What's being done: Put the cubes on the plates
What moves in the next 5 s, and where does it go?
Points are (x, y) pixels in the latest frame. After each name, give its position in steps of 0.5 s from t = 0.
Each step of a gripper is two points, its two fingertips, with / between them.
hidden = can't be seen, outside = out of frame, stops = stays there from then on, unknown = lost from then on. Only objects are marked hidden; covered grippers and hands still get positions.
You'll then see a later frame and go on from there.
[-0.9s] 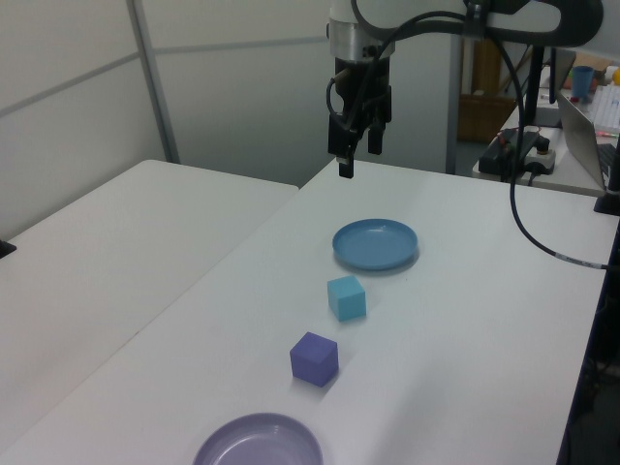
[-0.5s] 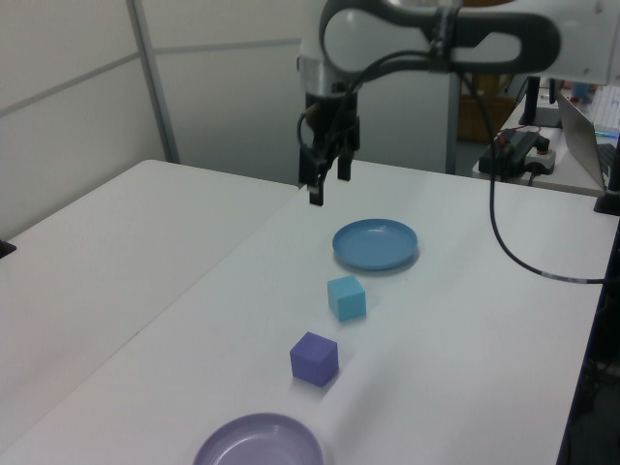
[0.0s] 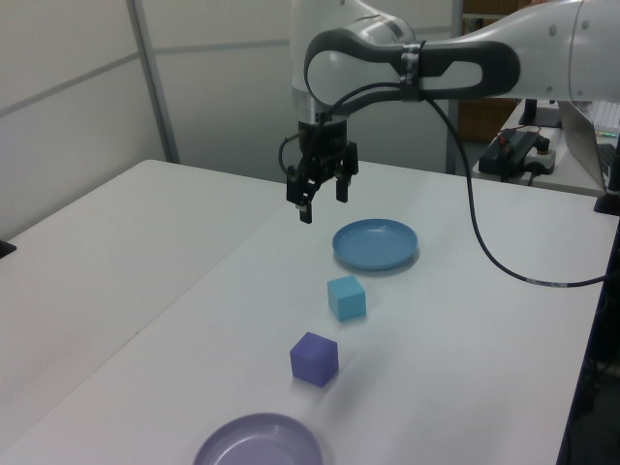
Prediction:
light blue cube: (347, 297) (347, 297) (347, 297) (347, 297) (347, 297) (347, 297) (341, 267) (369, 241) (400, 229) (384, 235) (378, 237)
gripper: (341, 202)/(308, 222) (375, 226)/(336, 242) (396, 272)/(356, 286) (383, 276)/(344, 286) (374, 277)/(335, 286) (364, 297)/(326, 308) (353, 262)/(329, 266) (378, 233)/(356, 237) (411, 220)/(389, 223) (399, 221)/(372, 225) (366, 224)/(329, 229)

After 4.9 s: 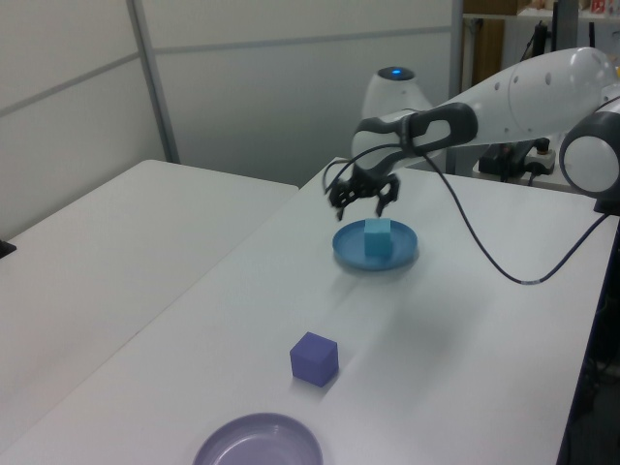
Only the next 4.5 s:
purple cube: (314, 358) (314, 358) (314, 358) (314, 358) (294, 371) (272, 413) (257, 453) (253, 462) stops
gripper: (376, 215)/(340, 219) (320, 282)/(284, 298) (317, 328)/(287, 356) (329, 341)/(302, 373) (312, 350)/(294, 373) (273, 413)/(252, 443) (273, 418)/(245, 459) (286, 344)/(248, 386) (339, 239)/(305, 270) (360, 214)/(327, 240)

